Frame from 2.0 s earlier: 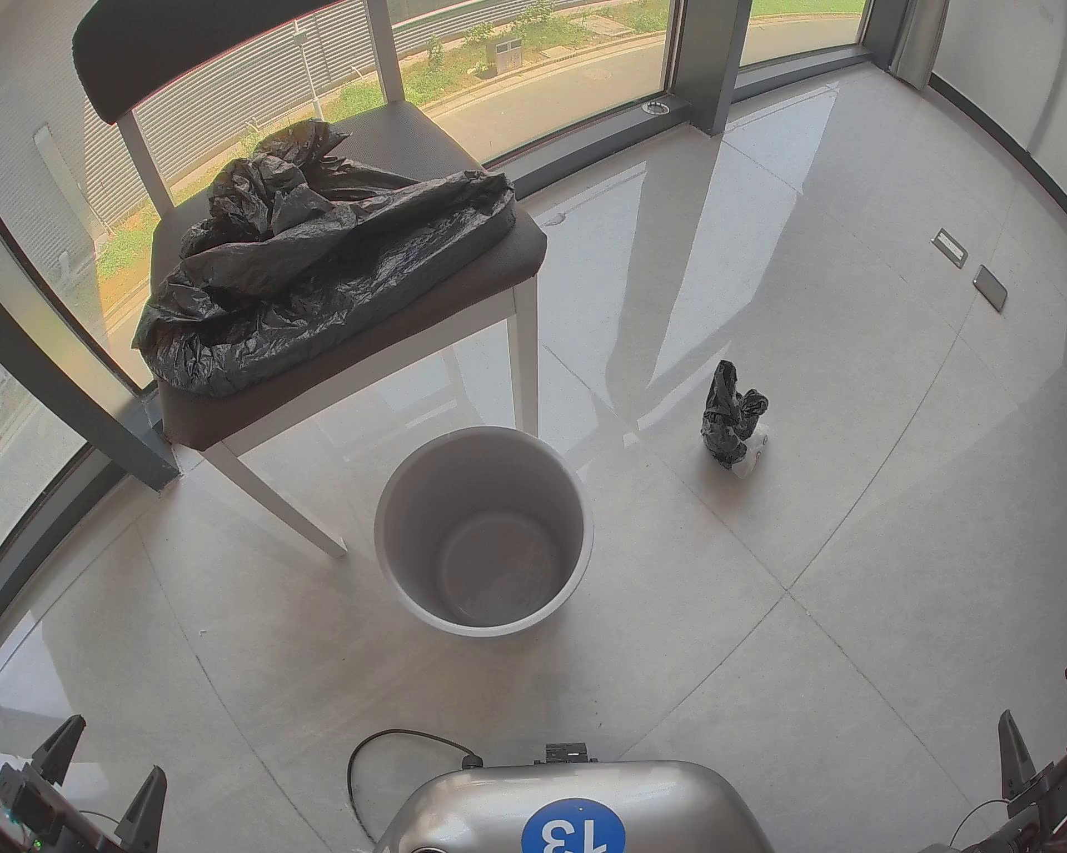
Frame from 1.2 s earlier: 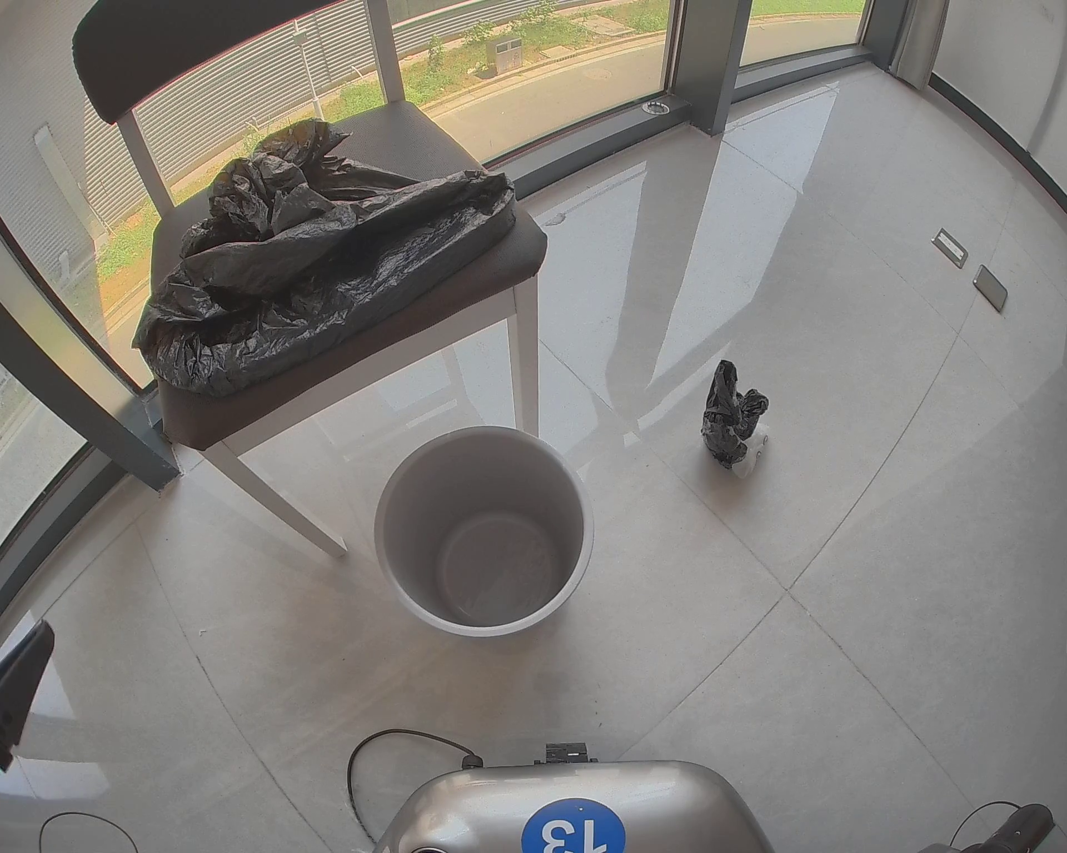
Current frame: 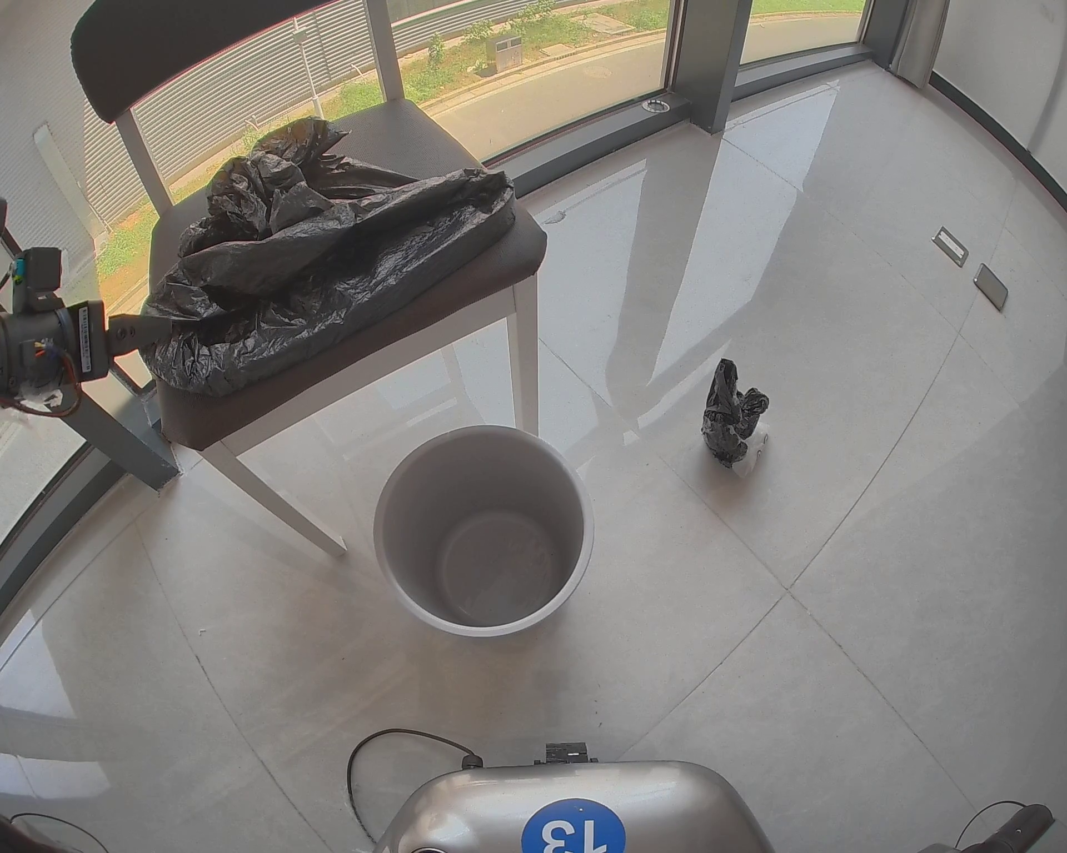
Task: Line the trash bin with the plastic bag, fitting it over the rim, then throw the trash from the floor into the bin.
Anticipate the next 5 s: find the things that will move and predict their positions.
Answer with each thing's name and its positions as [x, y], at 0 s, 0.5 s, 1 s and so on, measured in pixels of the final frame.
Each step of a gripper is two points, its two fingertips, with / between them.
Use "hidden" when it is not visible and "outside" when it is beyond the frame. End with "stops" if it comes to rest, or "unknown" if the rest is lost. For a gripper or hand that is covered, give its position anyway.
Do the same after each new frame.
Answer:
large black plastic bin liner: [313, 262] [315, 261] [316, 260] [333, 254] [372, 237] [389, 253] [379, 249] [509, 193] [583, 215] [573, 201] [611, 217]
robot's left gripper: [97, 338]/[166, 326] [121, 320]/[190, 297] [131, 326]/[196, 305] [177, 312]/[180, 311] [237, 208]/[241, 206] [277, 107]/[282, 104] outside outside outside outside outside
robot's right gripper: outside outside outside outside outside [1006, 497]/[1049, 449] [890, 522]/[940, 455] [772, 478]/[838, 412] [653, 435]/[735, 362] [649, 495]/[729, 409] [648, 452]/[729, 379]

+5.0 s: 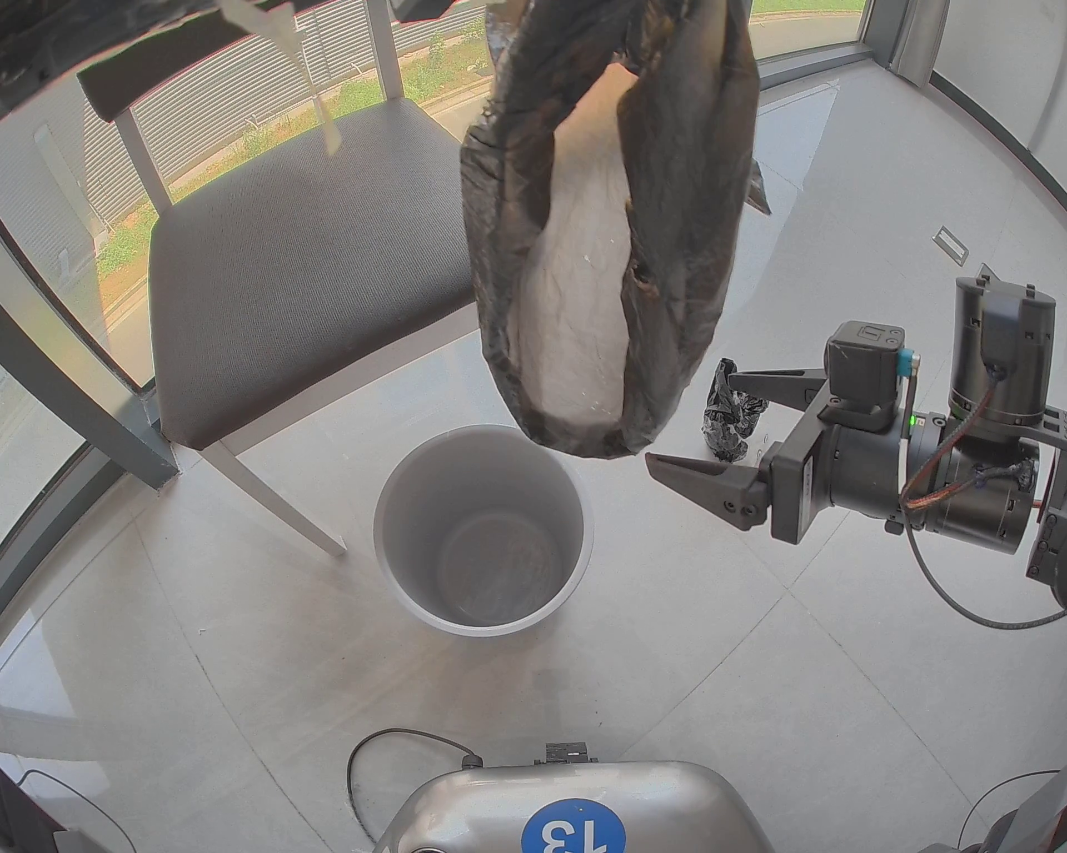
large black plastic bin liner: [609, 213] [650, 267] [509, 214] [544, 229] [607, 367] [545, 487] [503, 407] [523, 280] [574, 225] [609, 218] [607, 207]
robot's left gripper: outside outside outside outside [630, 210]/[638, 208] [500, 511]/[505, 513] [445, 260]/[451, 260] [485, 36]/[491, 33] outside outside outside
robot's right gripper: [650, 455]/[731, 382] [624, 475]/[706, 398] [650, 557]/[728, 469] [662, 586]/[737, 497] [648, 604]/[722, 515] [647, 612]/[721, 523] [650, 621]/[723, 532] [652, 623]/[724, 534] [647, 566]/[725, 484] [620, 510]/[706, 441] [615, 449]/[705, 392]

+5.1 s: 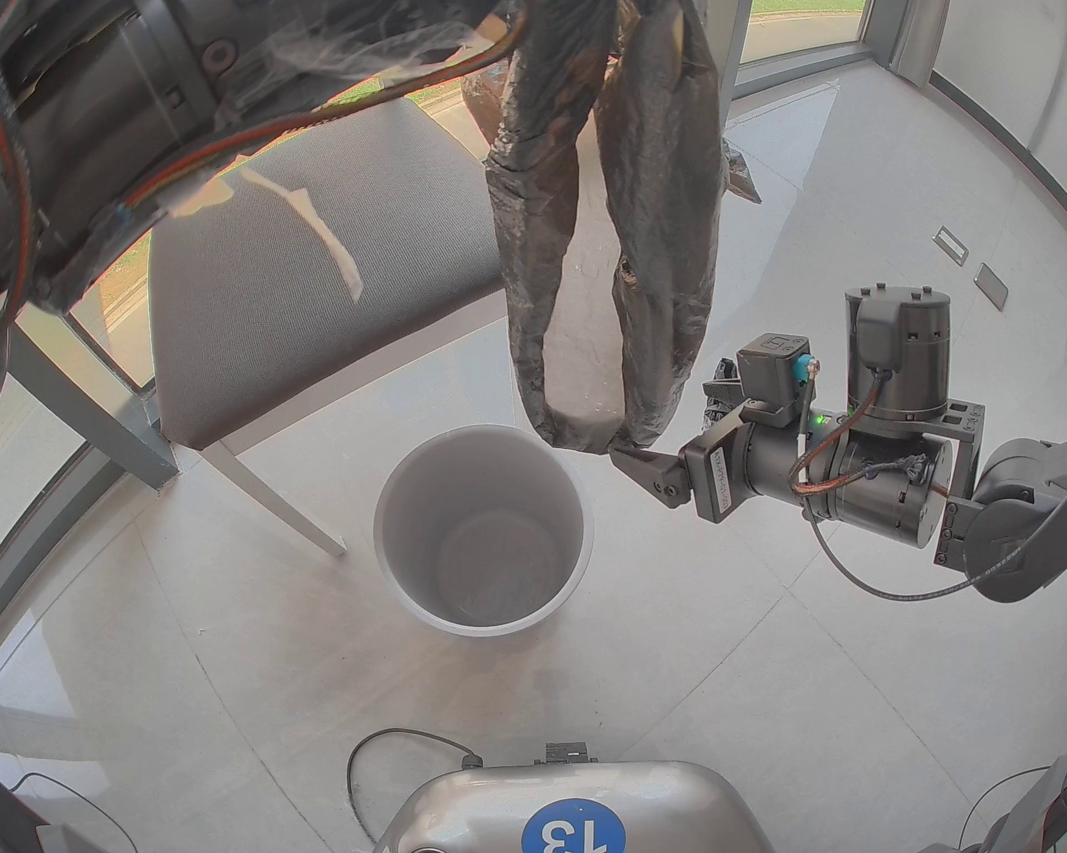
large black plastic bin liner: [603, 207] [617, 208] [615, 212] [612, 343] [609, 519] [540, 591] [494, 613] [522, 596] [515, 548] [521, 519] [522, 528]
robot's left gripper: outside outside outside [642, 130]/[650, 127] [509, 513]/[515, 515] [406, 587]/[412, 590] [434, 611]/[439, 614] [441, 482]/[445, 483] [418, 412]/[421, 412] [420, 347]/[423, 346] [411, 423]/[414, 422]
robot's right gripper: [614, 447]/[704, 390] [607, 416]/[699, 365] [656, 392]/[660, 391] [693, 507]/[696, 504] [732, 636]/[735, 632] [593, 649]/[597, 645] [548, 693]/[552, 689] [591, 685]/[594, 683] [595, 645]/[598, 642] [612, 600]/[616, 598] [613, 594]/[616, 592]

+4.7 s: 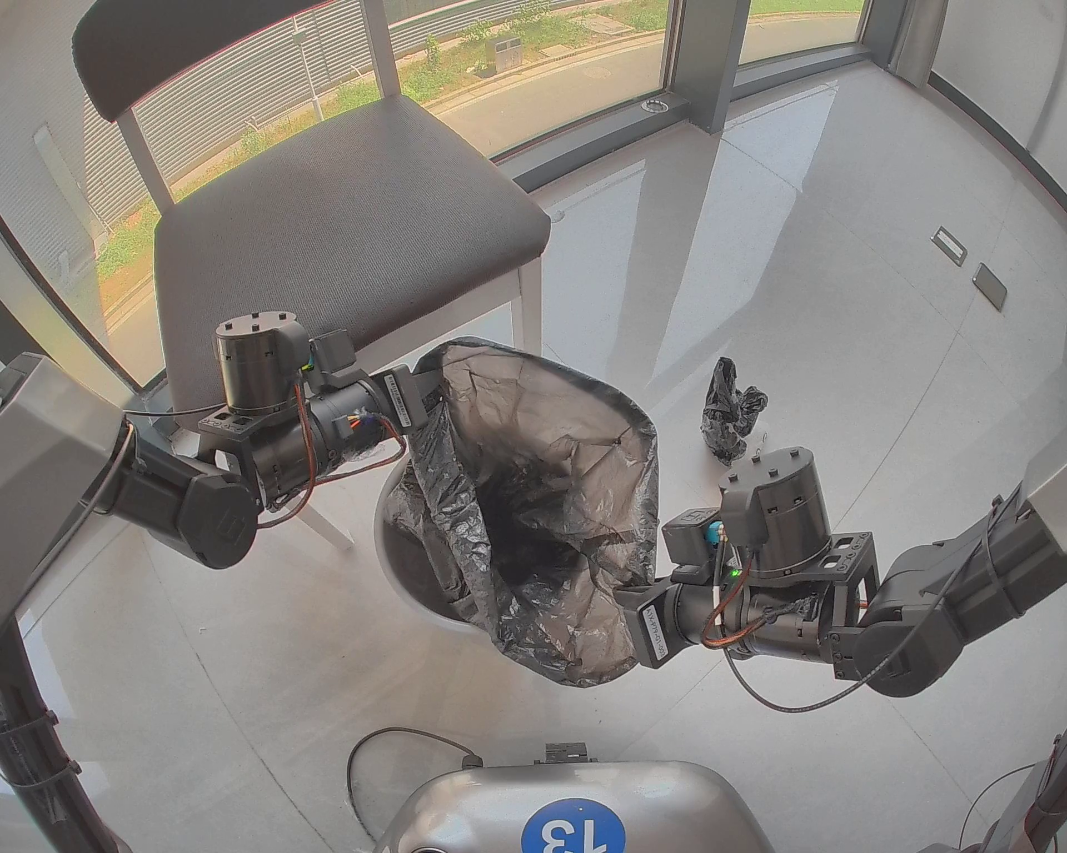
large black plastic bin liner: [527, 510] [517, 543] [502, 545] [491, 533] [486, 520] [484, 511] [473, 522] [465, 525] [477, 525] [489, 526] [497, 526]
robot's left gripper: [422, 379]/[425, 379] [409, 437]/[412, 436] [399, 457]/[402, 456] [376, 482]/[379, 482] [367, 476]/[370, 477] [370, 470]/[373, 471] [362, 477]/[366, 478] [331, 486]/[345, 489] [312, 470]/[385, 488] [367, 440]/[449, 466] [376, 417]/[463, 445]
robot's right gripper: [616, 592]/[619, 590] [610, 594]/[614, 592] [599, 585]/[602, 583] [588, 539]/[591, 538] [603, 522]/[606, 520] [589, 498]/[605, 492] [542, 495]/[620, 461] [519, 497]/[600, 460] [530, 489]/[611, 454] [679, 446]/[750, 419] [723, 411]/[790, 388]

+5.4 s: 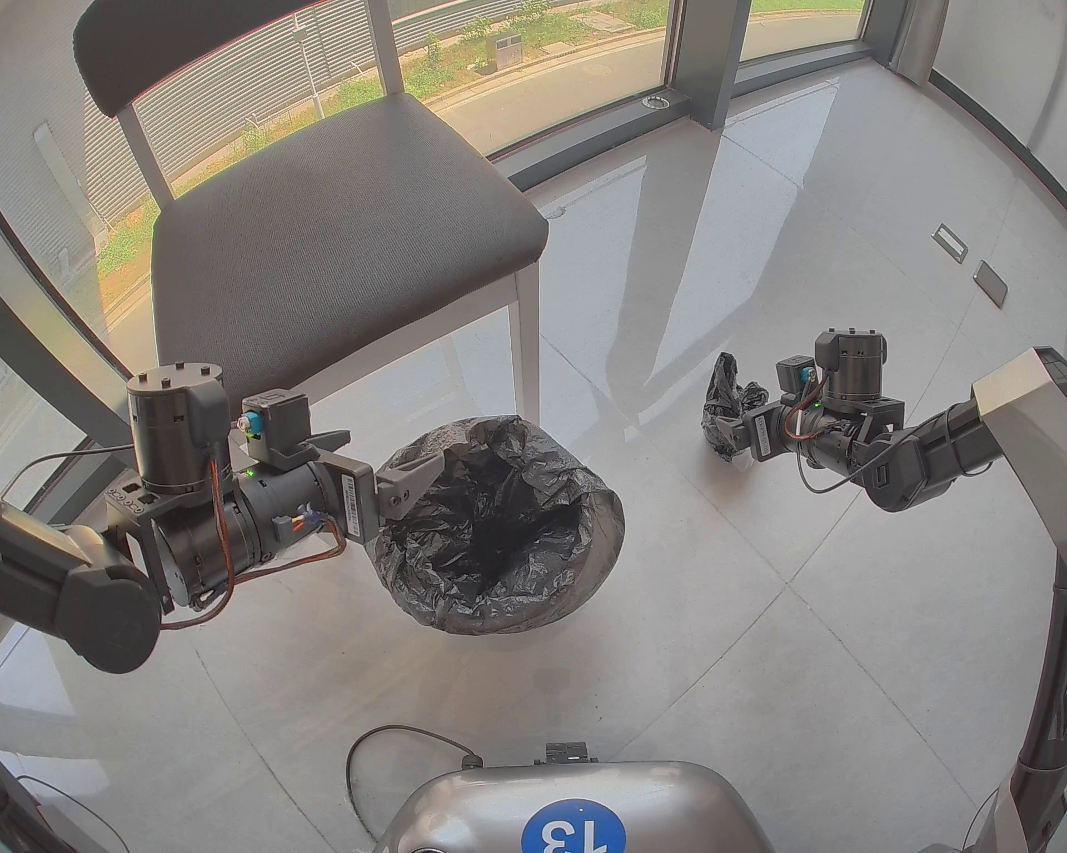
large black plastic bin liner: [497, 526] [490, 566] [490, 574] [489, 582] stops
crumpled black and white trash: [734, 420] [735, 442] [736, 448] [736, 454] [737, 460] [736, 461] [722, 446] [706, 426] [677, 425] [593, 498] [509, 572]
robot's left gripper: [350, 432]/[440, 458] [329, 434]/[420, 464] [329, 405]/[420, 434] [322, 367]/[412, 396] [318, 352]/[407, 380] [314, 339]/[401, 370] [311, 347]/[397, 378] [327, 361]/[414, 395] [293, 346]/[377, 364] [273, 298]/[358, 310] [224, 270]/[312, 285]
robot's right gripper: [721, 419]/[787, 396] [725, 425]/[793, 401] [746, 429]/[810, 403] [729, 424]/[791, 400] [710, 443]/[770, 420] [719, 443]/[745, 433] [732, 429]/[734, 428] [755, 394]/[758, 393] [697, 376]/[701, 374] [614, 453]/[618, 450] [492, 551]/[496, 548]

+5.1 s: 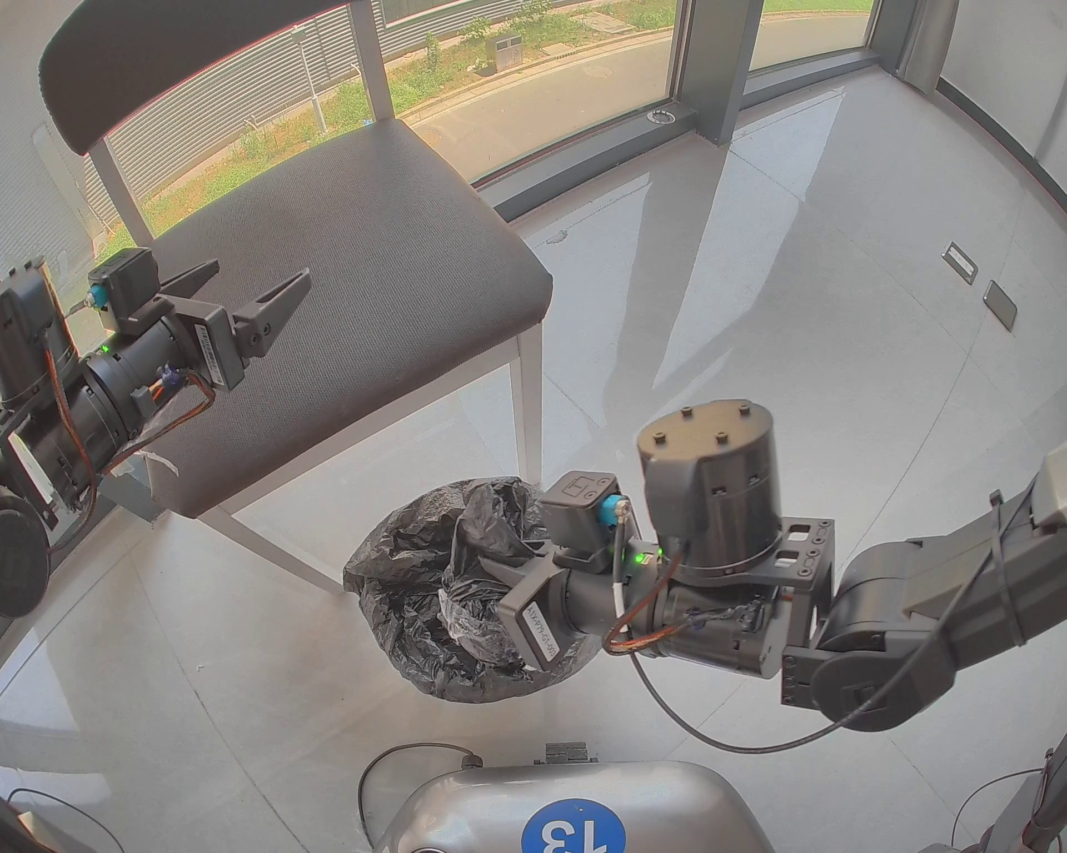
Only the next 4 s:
crumpled black and white trash: [492, 586] [484, 571] [476, 569] [469, 612] stops
robot's left gripper: [214, 260]/[303, 275] [190, 239]/[279, 250] [184, 238]/[272, 246] [183, 270]/[270, 283] [253, 425]/[345, 490] [274, 563]/[352, 663] [174, 510]/[266, 580] outside/[65, 598] outside/[28, 745]
robot's right gripper: [482, 556]/[486, 552] [475, 501]/[479, 498] [438, 530]/[517, 476] [443, 529]/[532, 470] [550, 548]/[636, 490] [657, 555]/[738, 497] [846, 562]/[919, 518] [996, 608]/[1059, 575] [1036, 686]/outside

